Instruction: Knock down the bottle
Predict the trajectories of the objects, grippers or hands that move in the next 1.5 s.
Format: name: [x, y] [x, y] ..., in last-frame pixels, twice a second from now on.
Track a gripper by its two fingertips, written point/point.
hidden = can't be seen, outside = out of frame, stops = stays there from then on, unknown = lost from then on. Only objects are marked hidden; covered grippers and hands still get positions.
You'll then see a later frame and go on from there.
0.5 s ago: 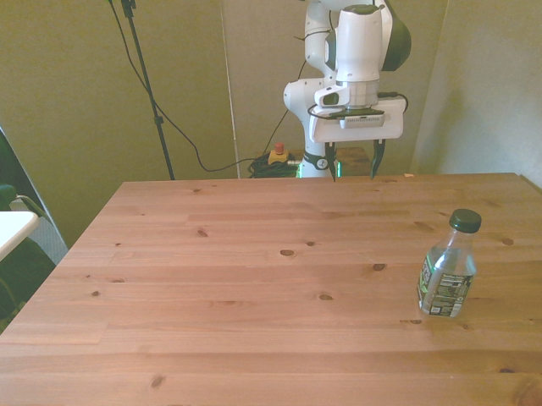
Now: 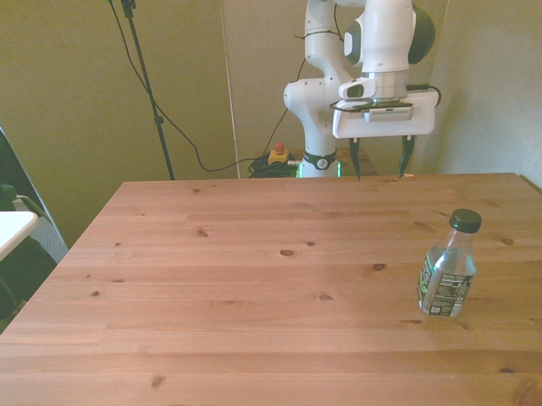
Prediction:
robot gripper: [359, 180]/[400, 178] [391, 196]/[439, 195] [416, 222]/[460, 221] [432, 220]/[456, 220]

